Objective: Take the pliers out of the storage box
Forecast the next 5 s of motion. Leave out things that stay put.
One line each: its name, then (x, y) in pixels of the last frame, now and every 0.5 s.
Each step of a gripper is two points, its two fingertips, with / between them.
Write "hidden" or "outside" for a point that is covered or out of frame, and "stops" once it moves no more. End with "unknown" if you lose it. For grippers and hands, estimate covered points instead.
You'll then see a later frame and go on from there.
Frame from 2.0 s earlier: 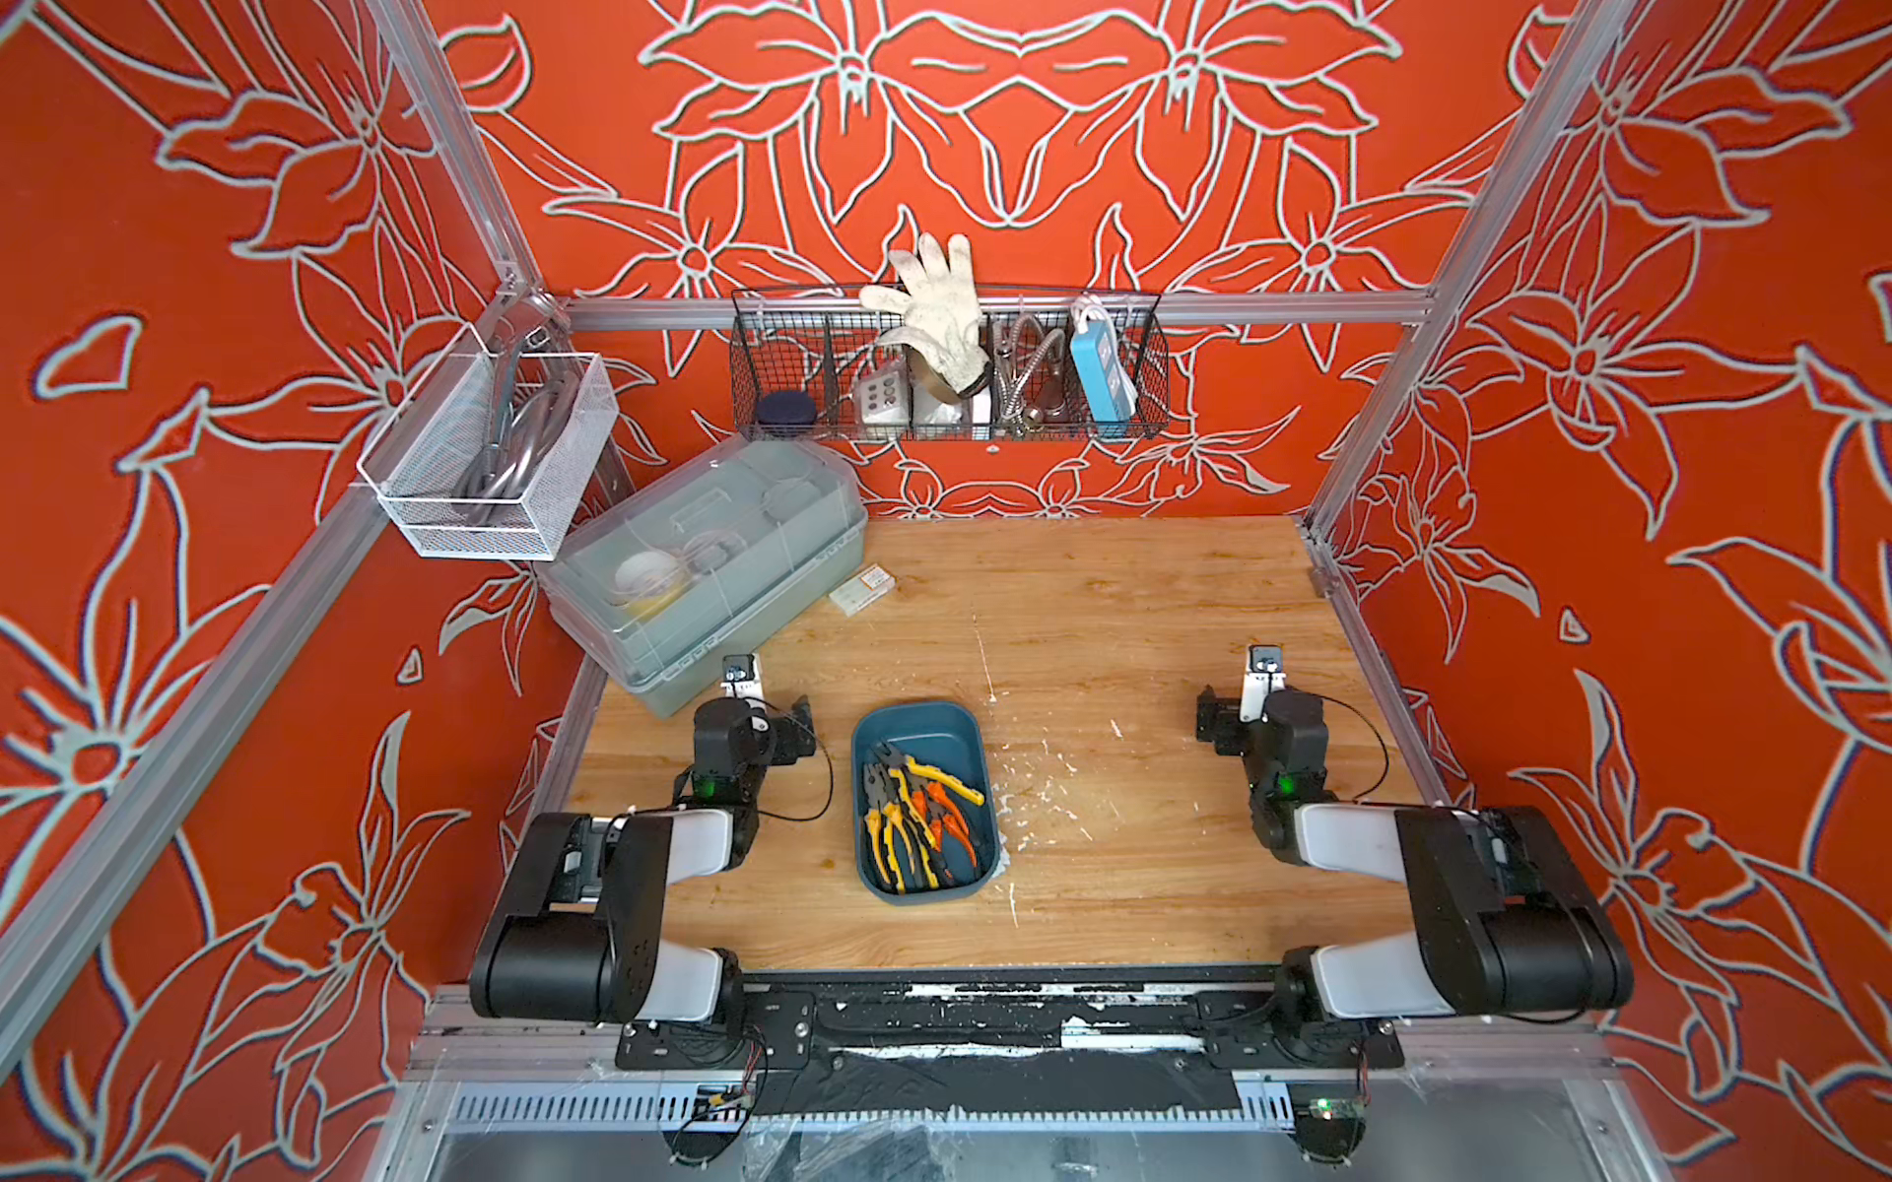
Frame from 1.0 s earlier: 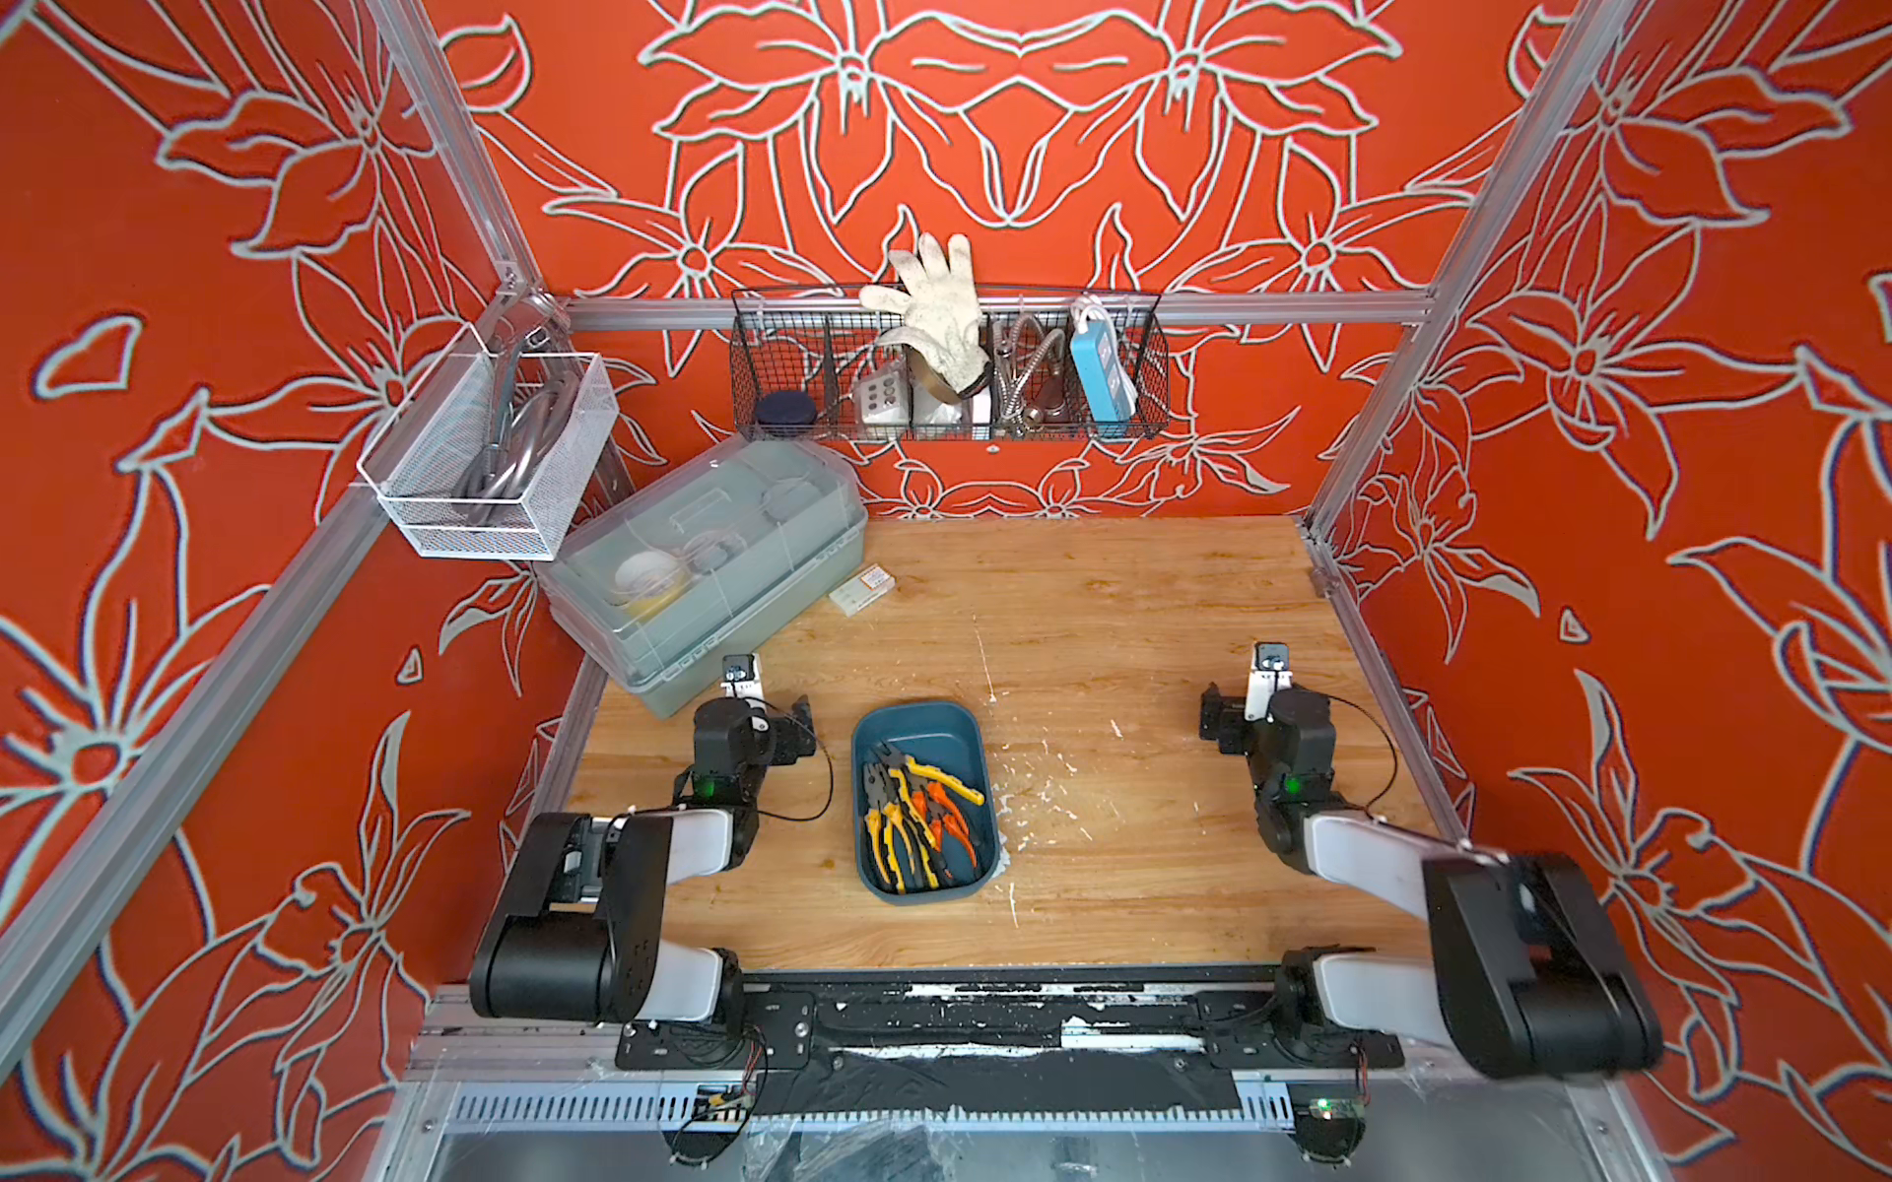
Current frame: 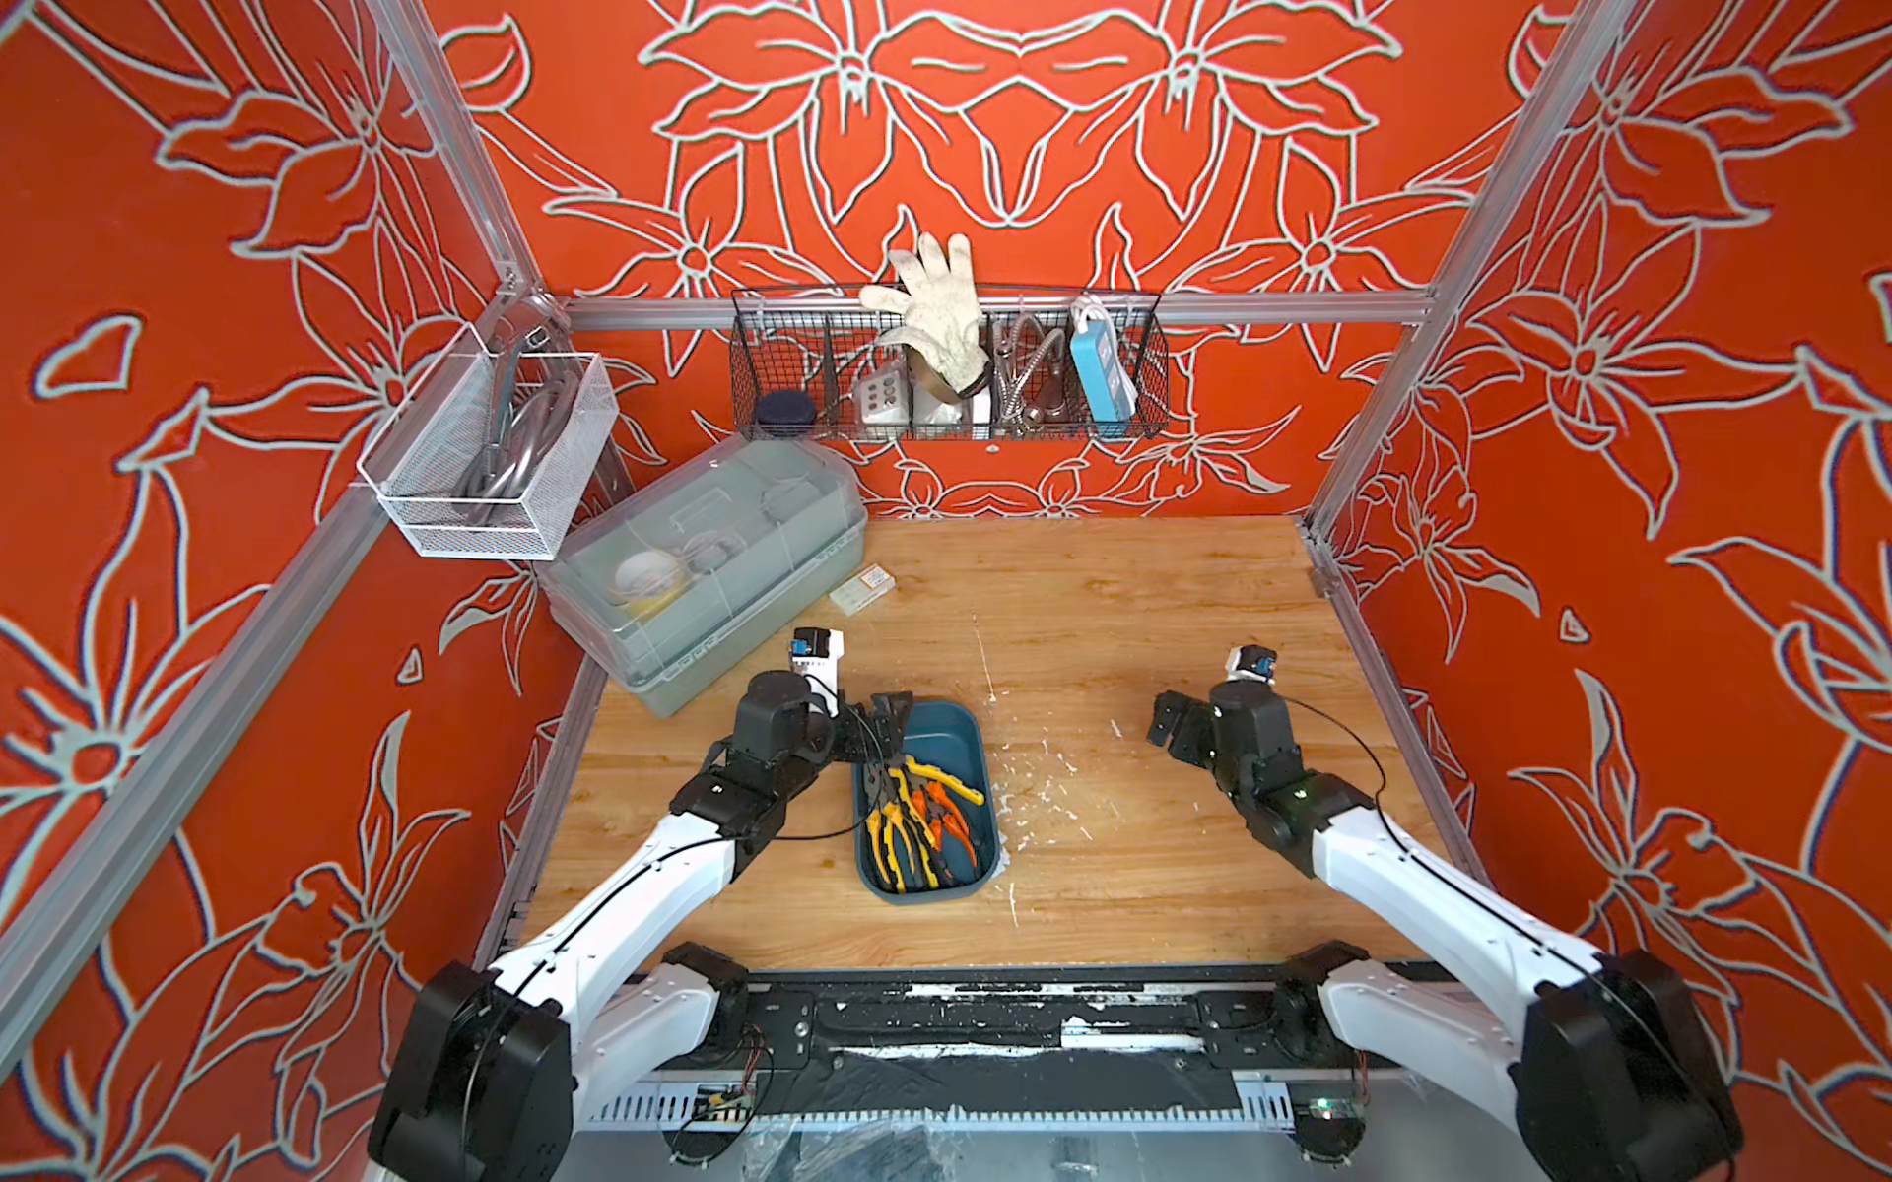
yellow long-nose pliers: (928, 786) (928, 786) (928, 786) (928, 786) (928, 786) (931, 786) (940, 786) (949, 765) (973, 730) (976, 728) (988, 736)
robot's left gripper: (849, 695)/(912, 699) (751, 754)/(817, 725) (750, 751)/(813, 704) (842, 791)/(882, 764) (901, 814)/(930, 797) (909, 821)/(930, 807) (919, 828)/(928, 822) (911, 804)/(920, 800) (940, 768)/(949, 769) (945, 769)/(953, 770) (967, 776)/(975, 777)
robot's right gripper: (1160, 698)/(1231, 722) (1132, 710)/(1201, 728) (1106, 711)/(1171, 723) (1070, 717)/(1132, 720) (1069, 722)/(1131, 724) (1069, 723)/(1131, 724) (1066, 720)/(1129, 721) (1067, 720)/(1129, 722) (1059, 718)/(1118, 720) (1007, 723)/(1032, 724) (983, 735)/(1001, 735)

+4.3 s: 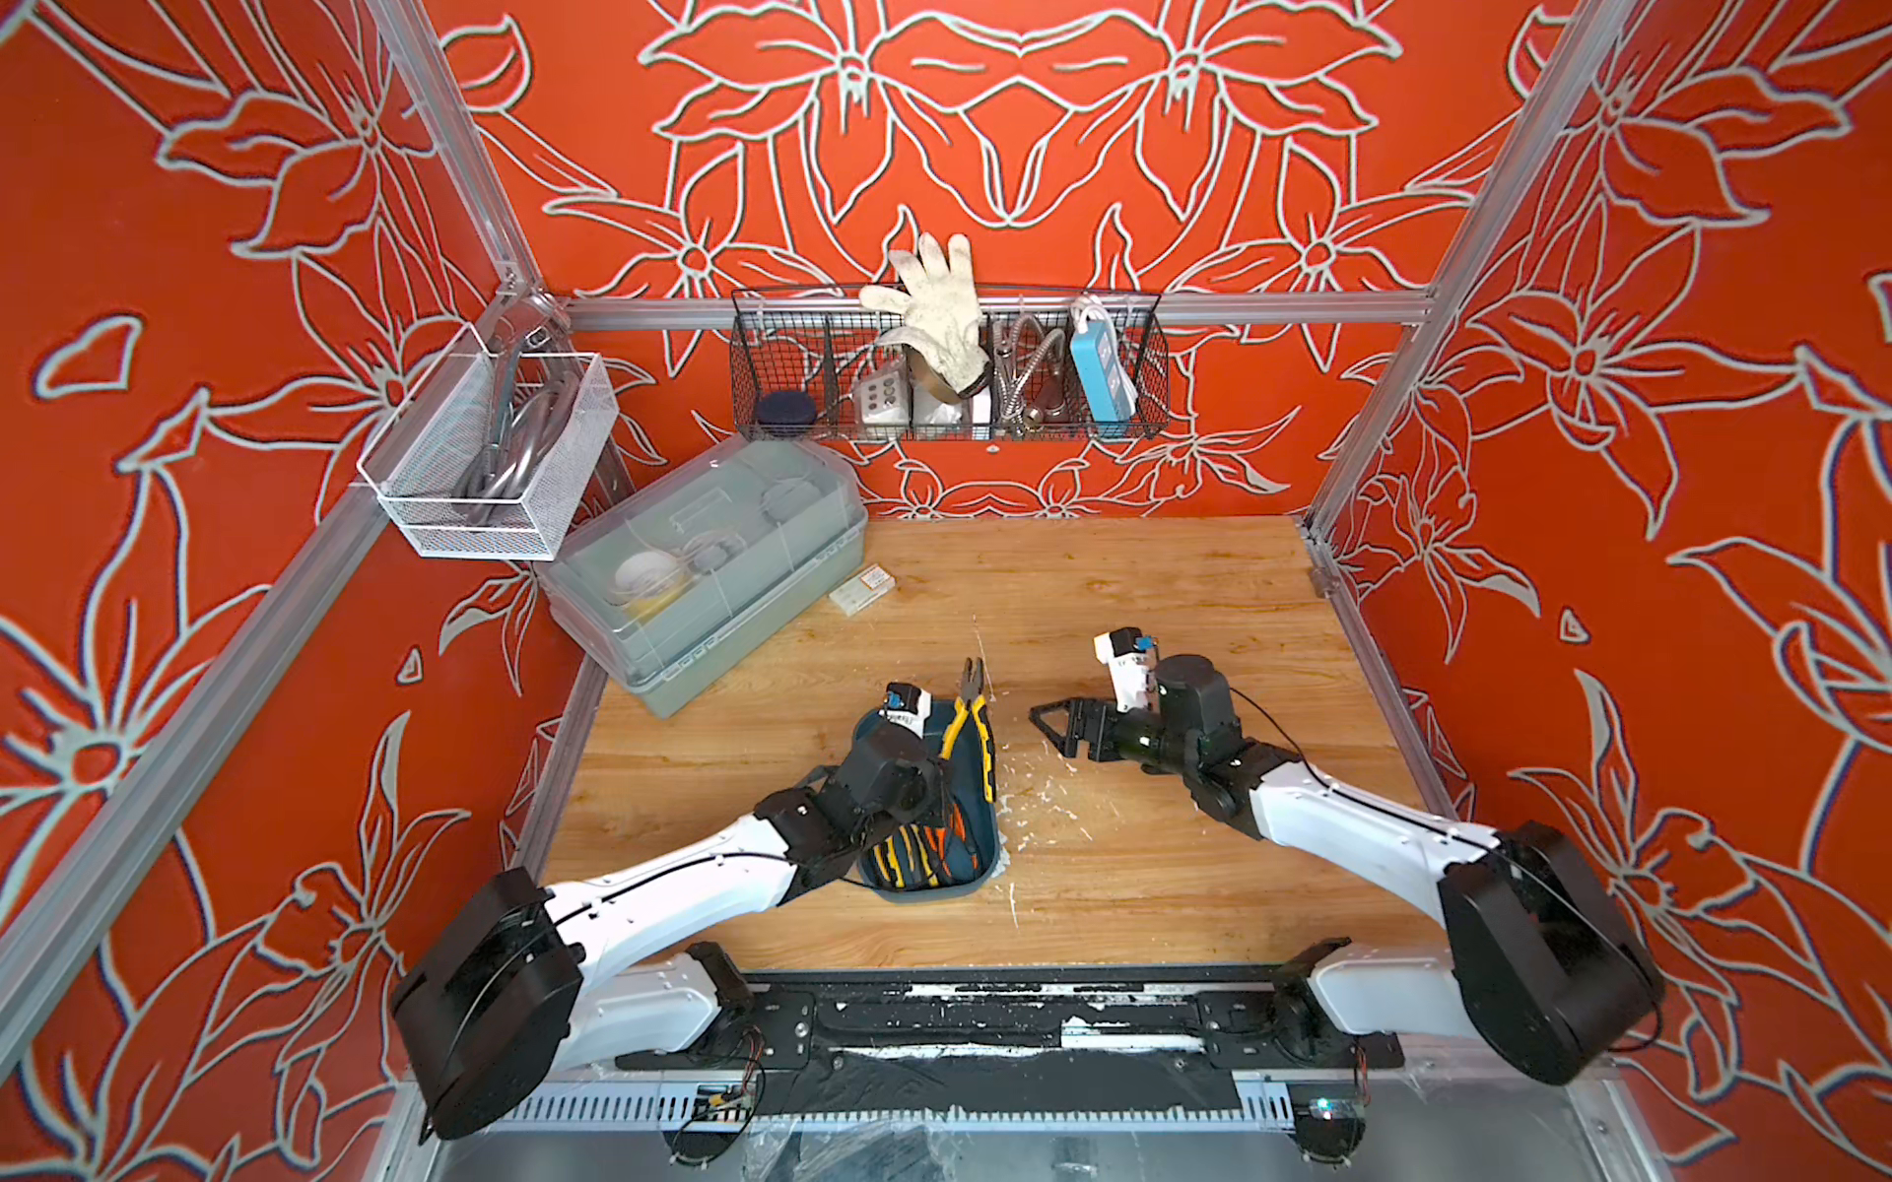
yellow long-nose pliers: (970, 724) (982, 732) (992, 738) (989, 738) (1000, 740) (1044, 685) (1027, 664) stops
robot's left gripper: (943, 767)/(952, 767) (958, 774)/(966, 776) (973, 776)/(981, 777) (969, 777)/(978, 779) (920, 739)/(974, 739) (867, 748)/(922, 734) (864, 745)/(918, 733) (864, 745)/(918, 733) (864, 747)/(918, 735) (865, 745)/(919, 734) (848, 753)/(902, 741)
robot's right gripper: (1031, 715)/(1074, 714) (993, 730)/(1013, 730) (976, 741)/(991, 741) (973, 742)/(978, 742) (981, 748)/(987, 748) (1040, 678)/(1051, 679) (1012, 647)/(1022, 650) (1010, 654)/(1020, 657) (1023, 664)/(1041, 668) (1033, 666)/(1059, 670) (1058, 755)/(1106, 750)

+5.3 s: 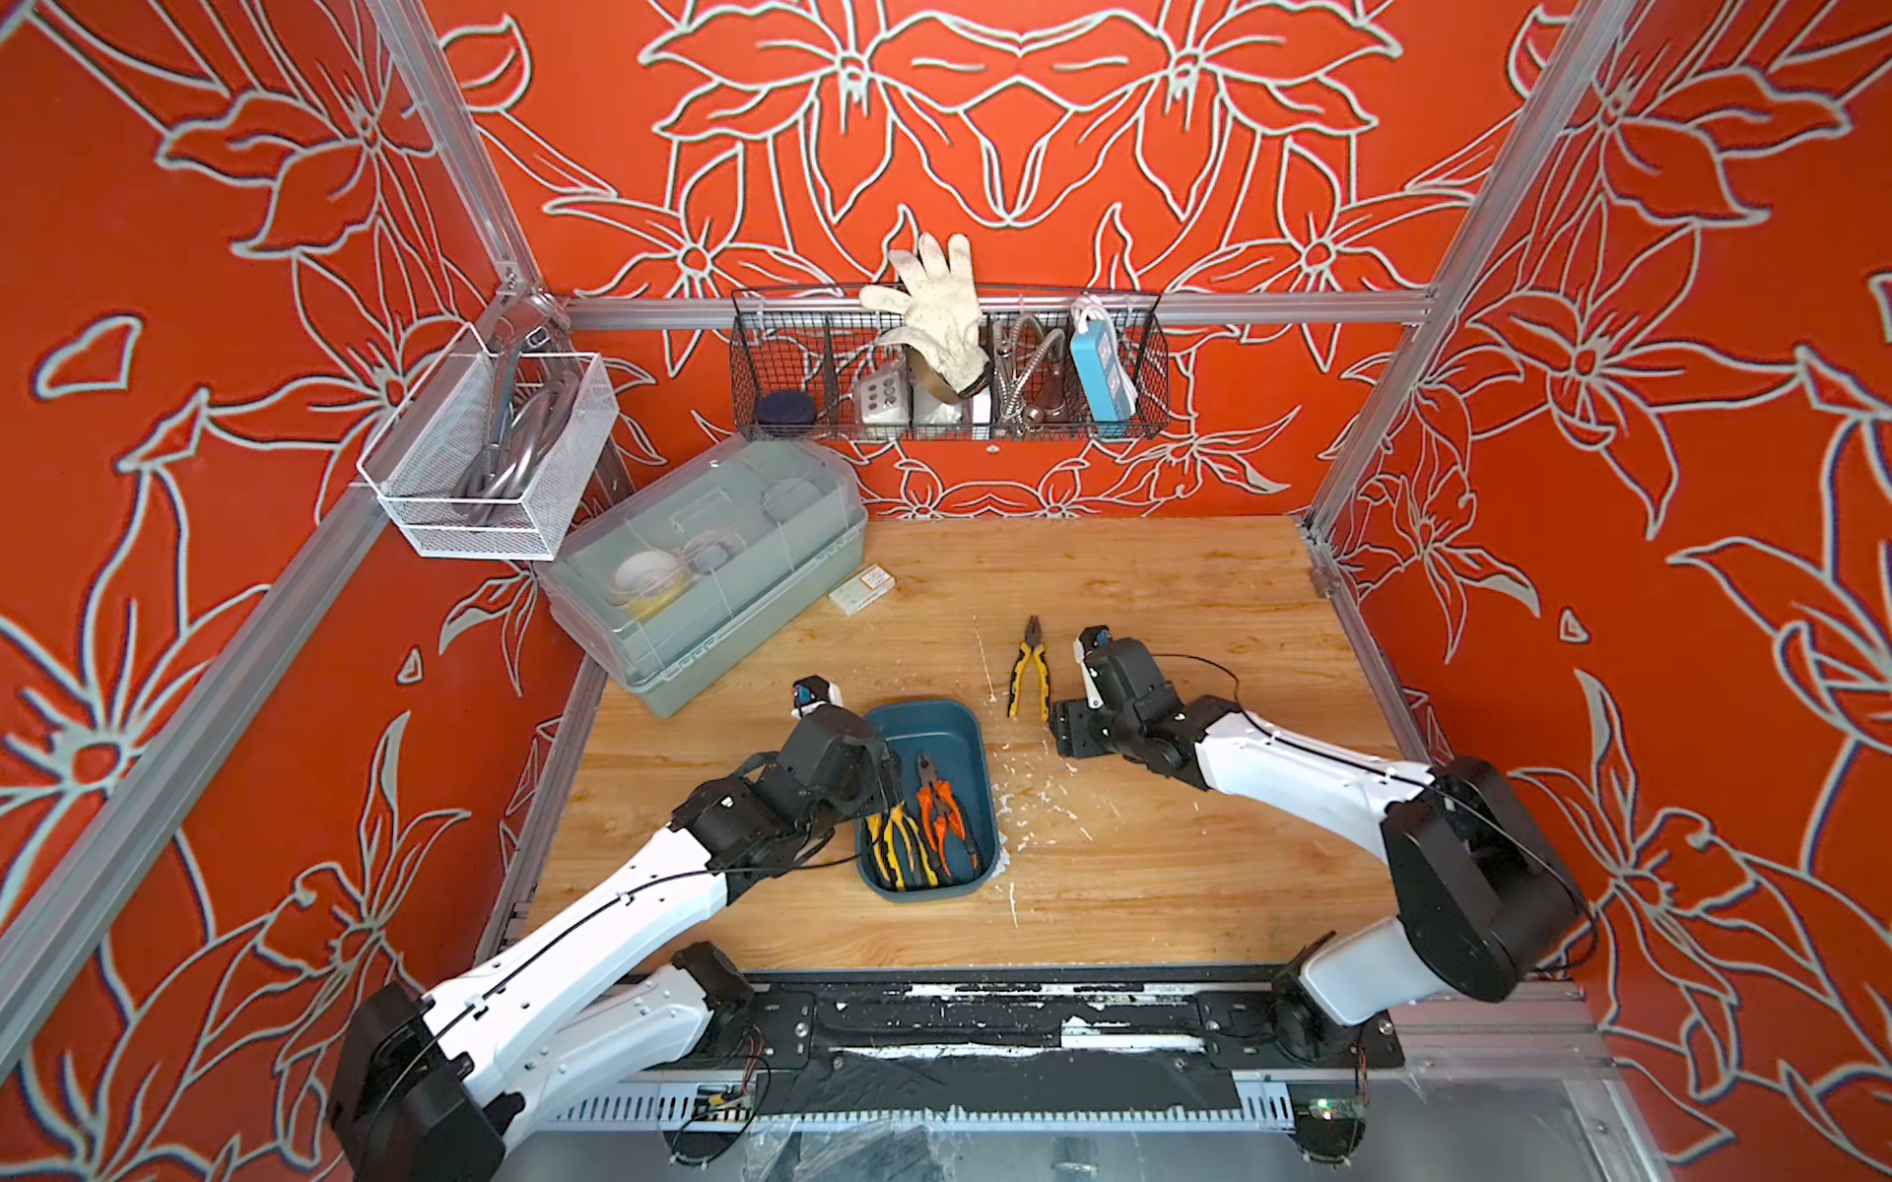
amber and grey combination pliers: (913, 839) (913, 839) (913, 839) (911, 837) (913, 819) (939, 778) (951, 764) stops
robot's left gripper: (848, 776)/(899, 762) (884, 804)/(921, 791) (894, 830)/(926, 818) (912, 826)/(921, 822) (904, 816)/(912, 814) (950, 756)/(959, 756) (952, 779)/(960, 779) stops
robot's right gripper: (1051, 723)/(1100, 716) (1049, 727)/(1097, 721) (1047, 733)/(1095, 727) (1047, 733)/(1095, 727) (1046, 731)/(1094, 725) (1049, 725)/(1097, 719) (1032, 729)/(1071, 740) (974, 716)/(1002, 728) (947, 717)/(968, 725) stops

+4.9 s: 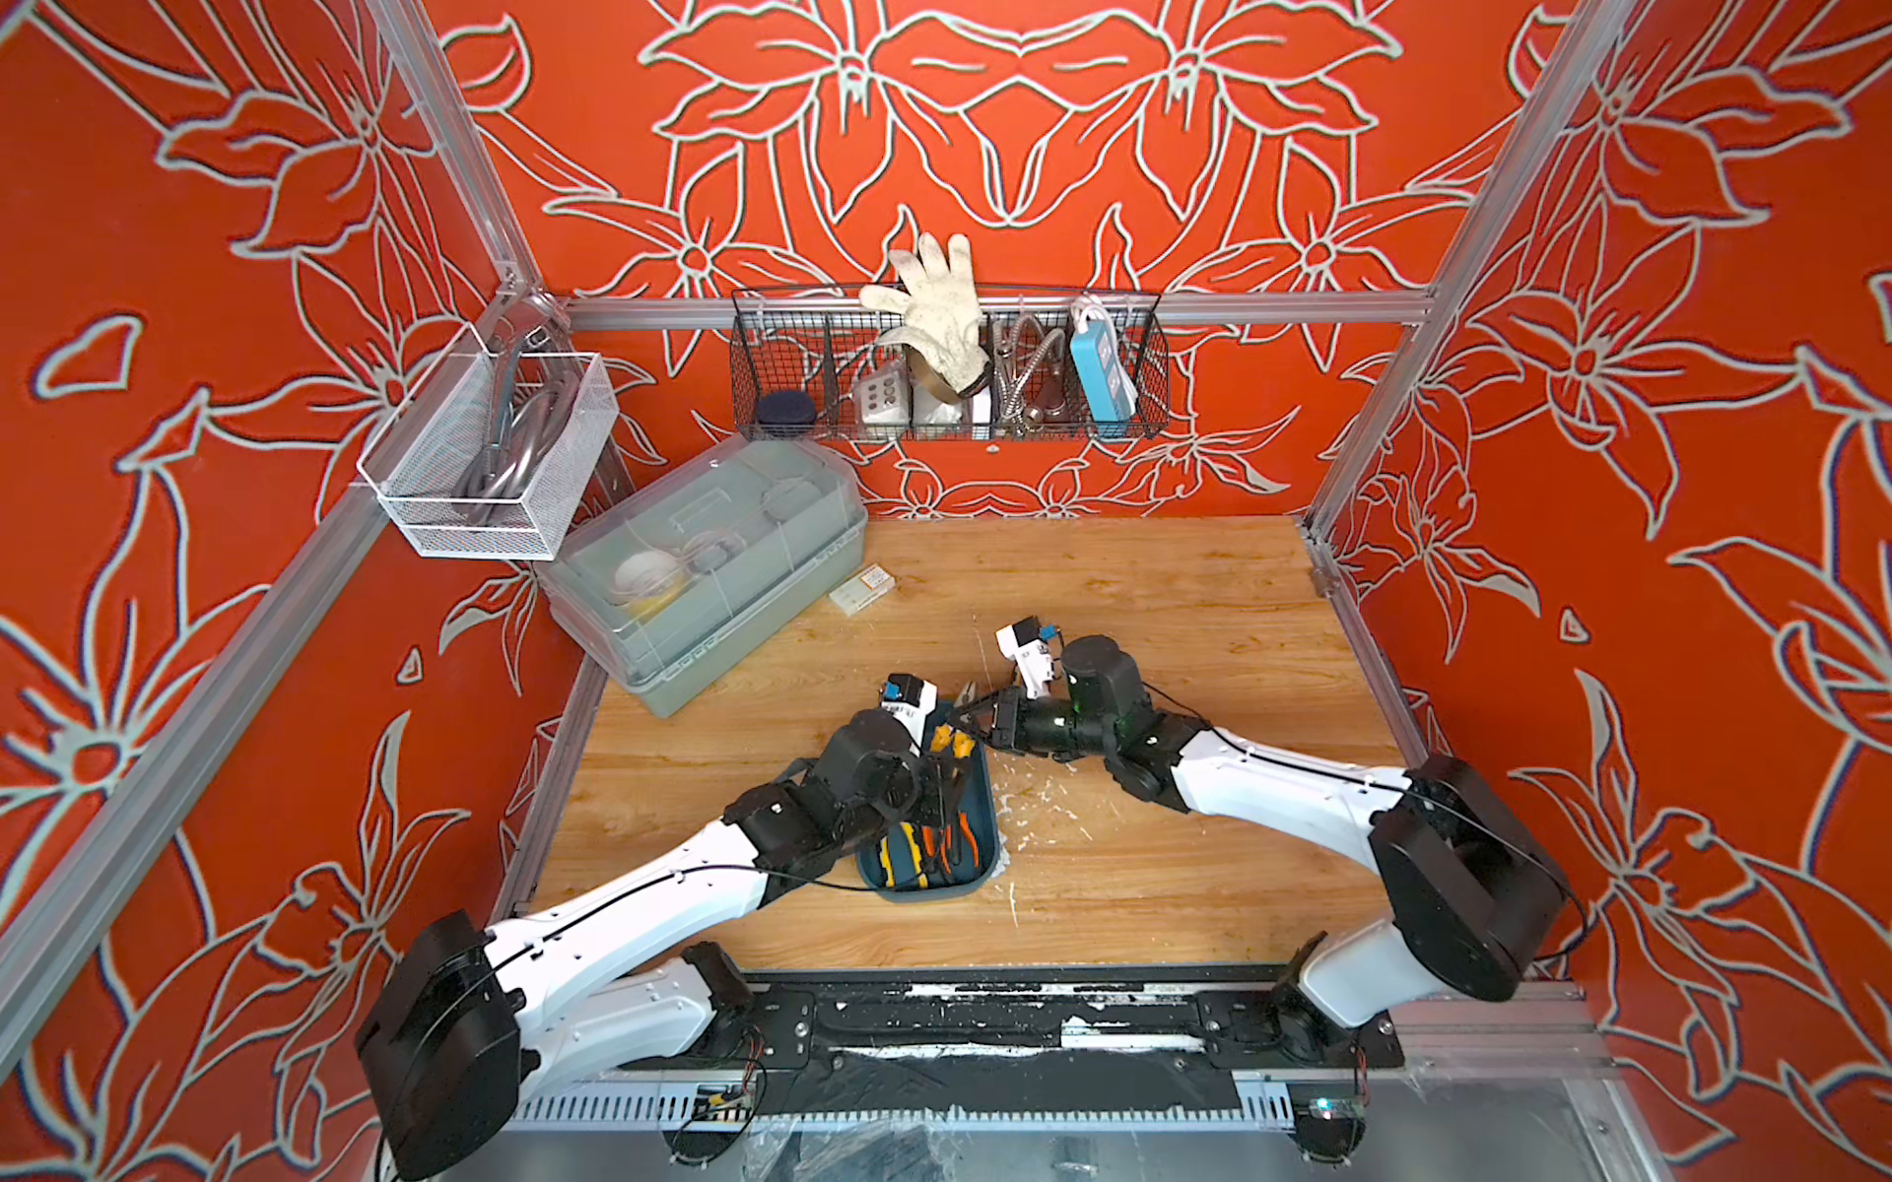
amber and grey combination pliers: (952, 759) (1009, 742) (1084, 677) (1088, 662) (1078, 669) (1078, 671) (1081, 675) stops
robot's left gripper: (962, 769)/(969, 770) (917, 743)/(966, 745) (898, 741)/(946, 739) (898, 744)/(946, 742) (898, 746)/(947, 744) (896, 745)/(945, 743) (893, 741)/(941, 739) (893, 741)/(941, 739) (893, 744)/(943, 743) (899, 748)/(948, 747) (908, 746)/(958, 746)
robot's right gripper: (948, 720)/(953, 722) (989, 710)/(994, 711) (1108, 628)/(1115, 630) (1080, 628)/(1087, 630) (1062, 640)/(1068, 642) (1064, 643)/(1071, 646) (1060, 643)/(1078, 650) (1085, 653)/(1107, 660) (1083, 690)/(1110, 694) stops

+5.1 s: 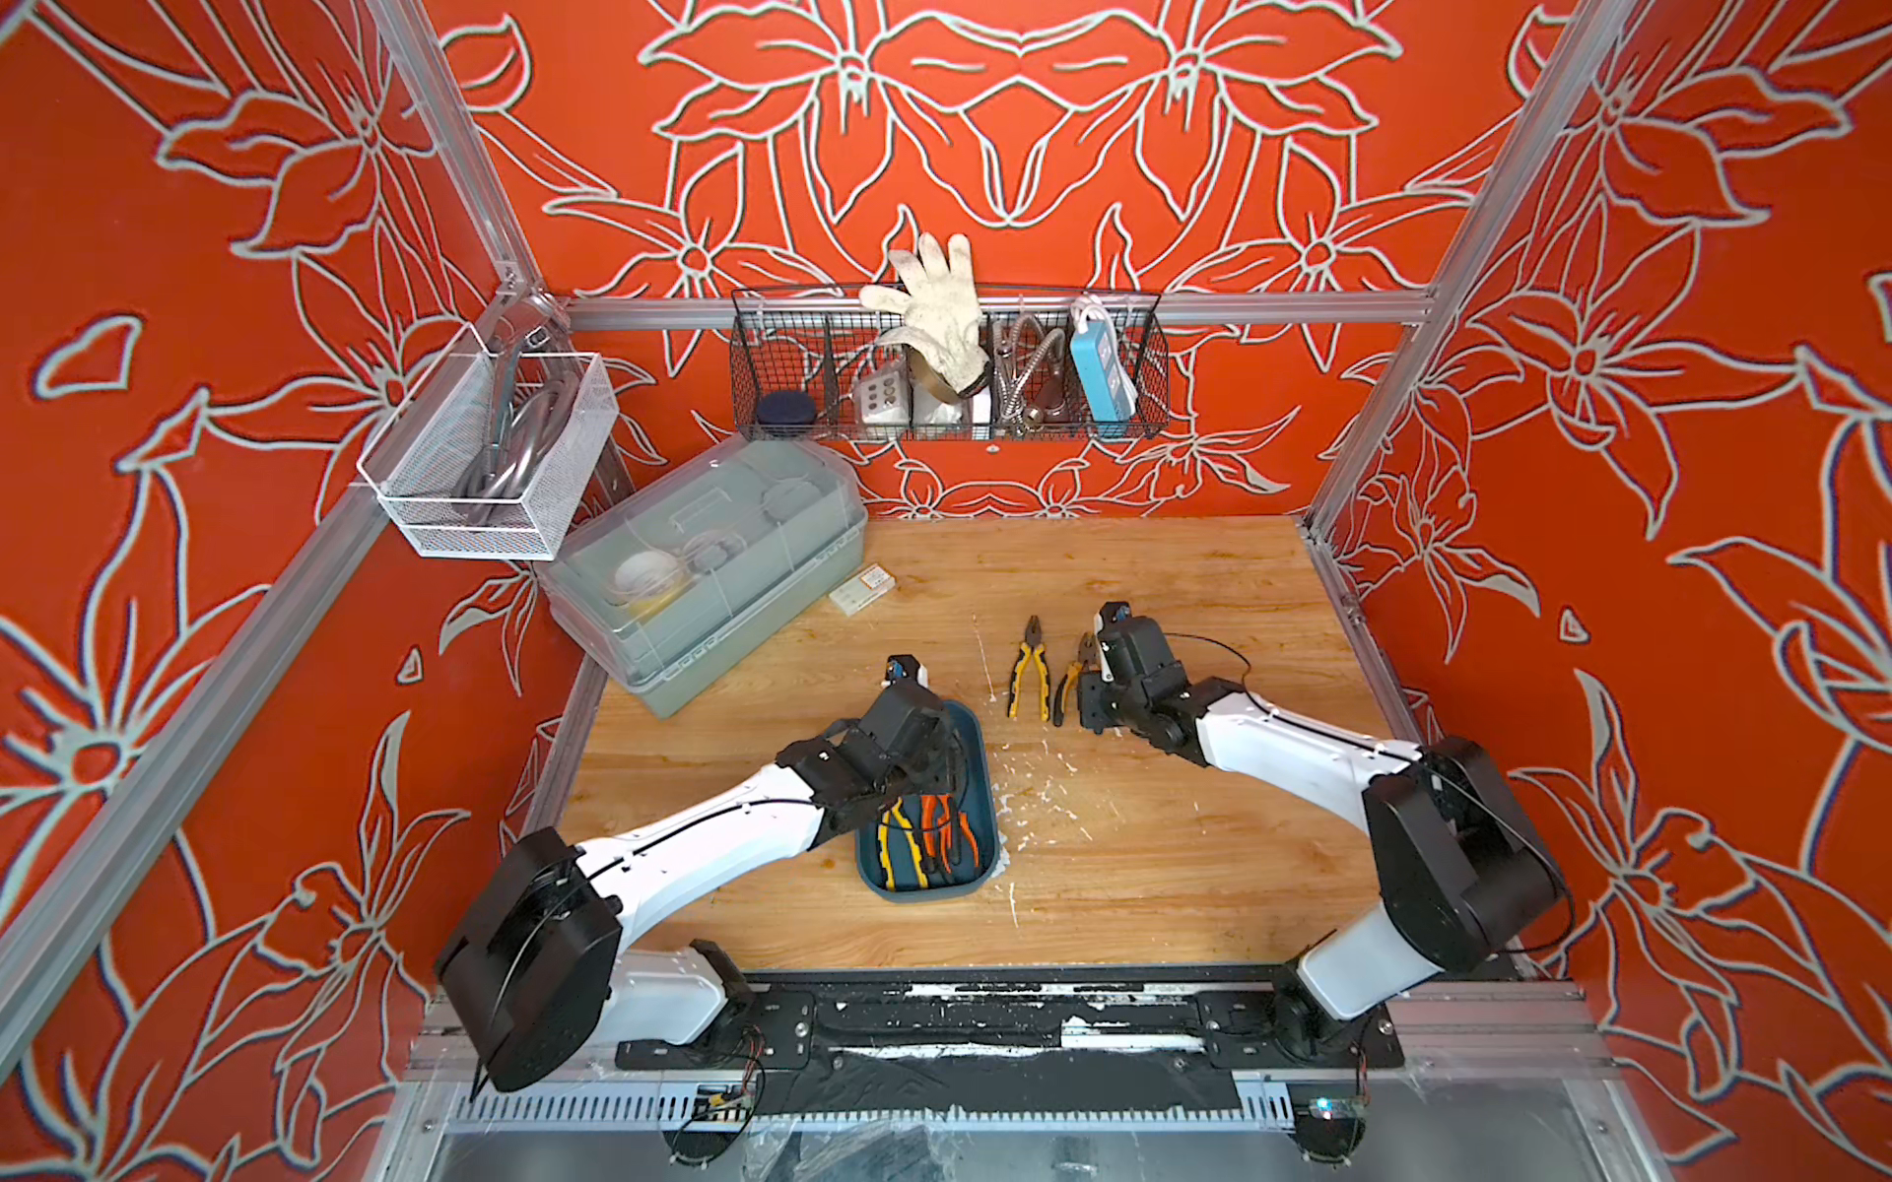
orange and grey cutting pliers: (943, 819) (943, 819) (943, 819) (948, 814) (951, 777) (945, 761) (948, 752) (958, 759) (983, 753) (1083, 728) (1139, 728)
robot's left gripper: (914, 750)/(962, 750) (915, 802)/(944, 801) (914, 817)/(939, 817) (938, 806)/(946, 806) (933, 786)/(941, 786) (932, 764)/(940, 764) (933, 750)/(941, 751) (945, 758)/(953, 759) (924, 753)/(961, 755) stops
robot's right gripper: (1079, 690)/(1108, 688) (1082, 689)/(1110, 688) (1082, 689)/(1110, 688) (1082, 689)/(1109, 688) (1081, 690)/(1108, 689) (1040, 695)/(1065, 694) (964, 725)/(989, 719) (935, 740)/(953, 734) (948, 738)/(957, 735) (1112, 680)/(1127, 680) (1137, 694)/(1151, 697)

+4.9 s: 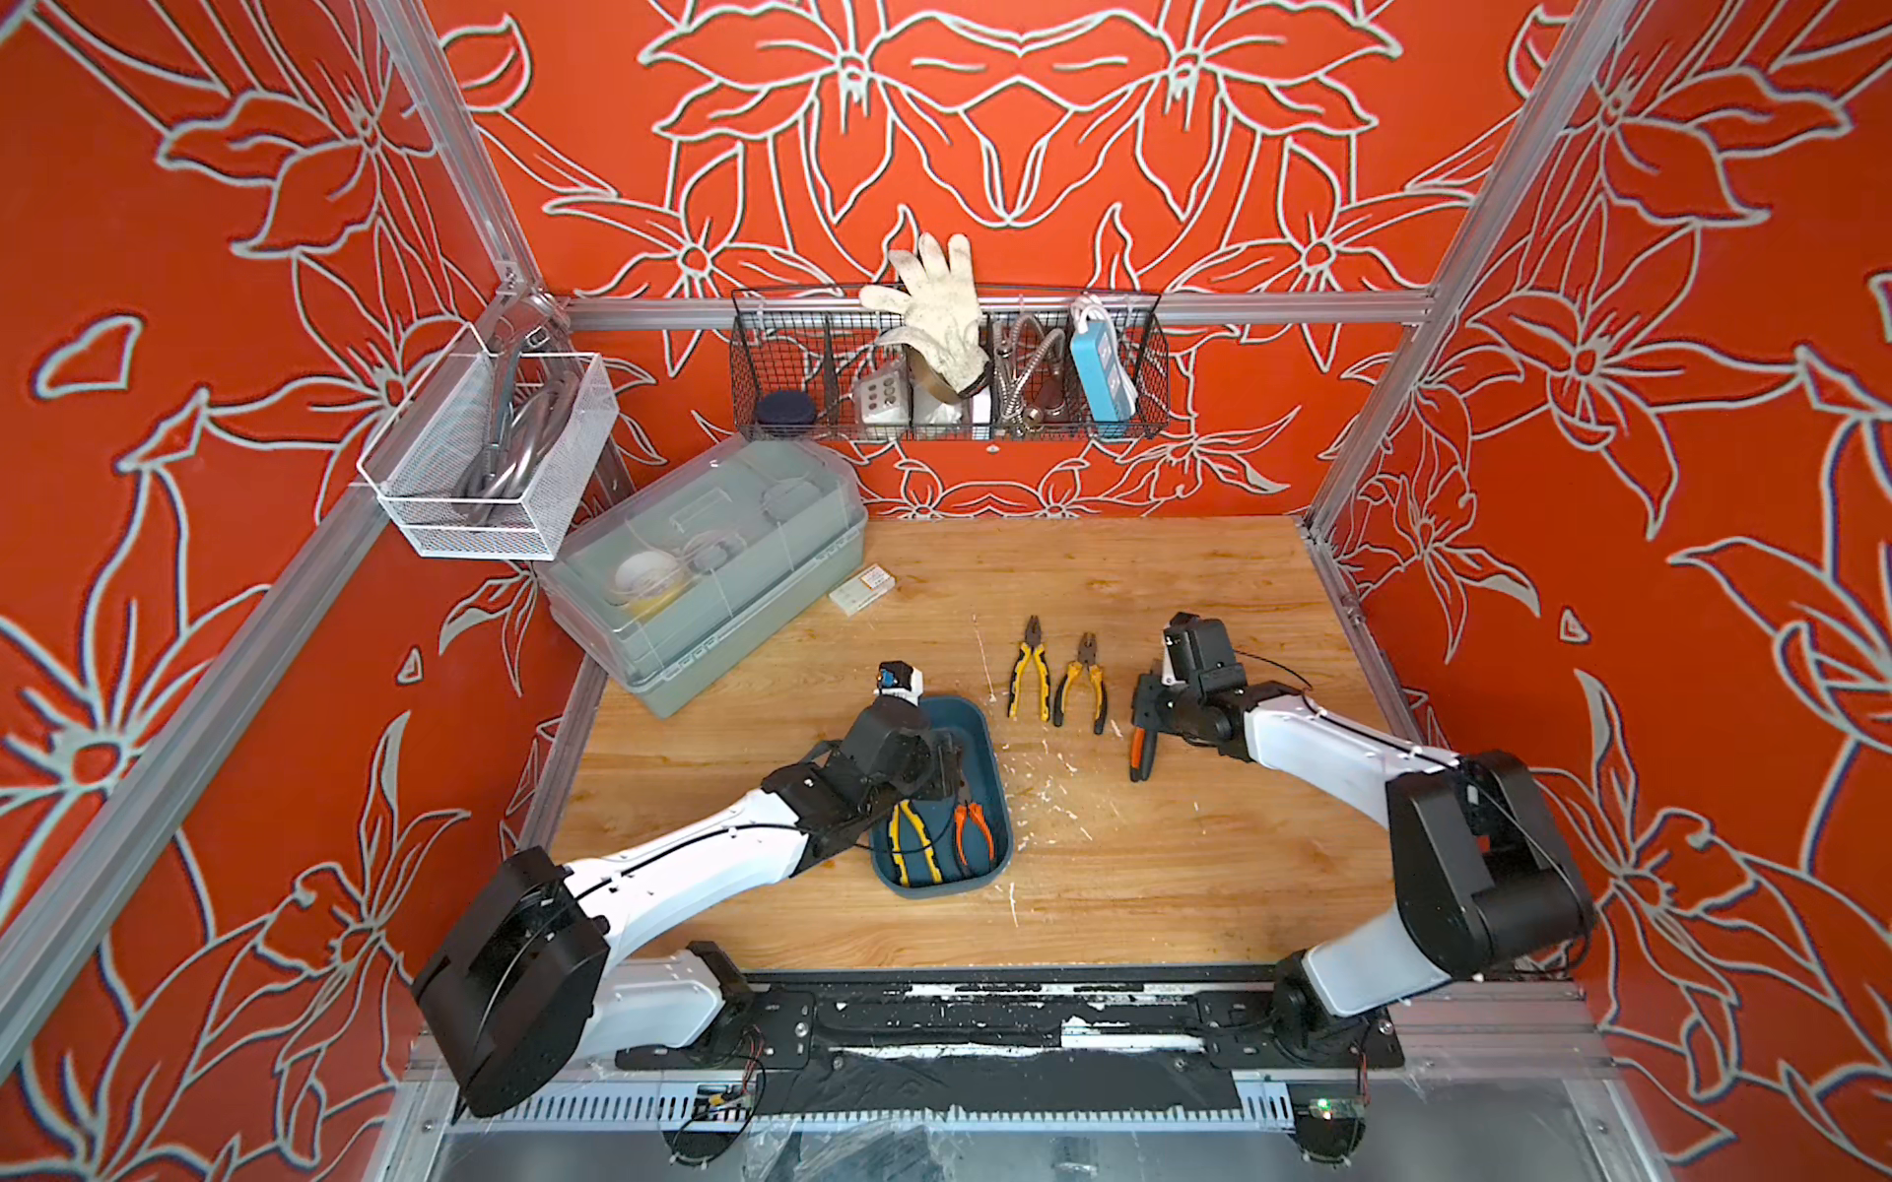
orange and grey cutting pliers: (1141, 733) (1128, 694) stops
robot's left gripper: (922, 747)/(964, 747) (926, 748)/(964, 748) (927, 748)/(965, 748) (924, 747)/(963, 747) (924, 744)/(963, 744) (924, 744)/(963, 745) (930, 740)/(969, 744) (927, 808)/(962, 813) (930, 834)/(965, 837) (950, 839)/(969, 841) (940, 815)/(948, 816)
robot's right gripper: (1140, 700)/(1155, 703) (1117, 663)/(1129, 668) (1110, 665)/(1121, 670) (1115, 668)/(1136, 677) (1118, 668)/(1149, 681) (1121, 667)/(1180, 691) (1110, 709)/(1178, 717) stops

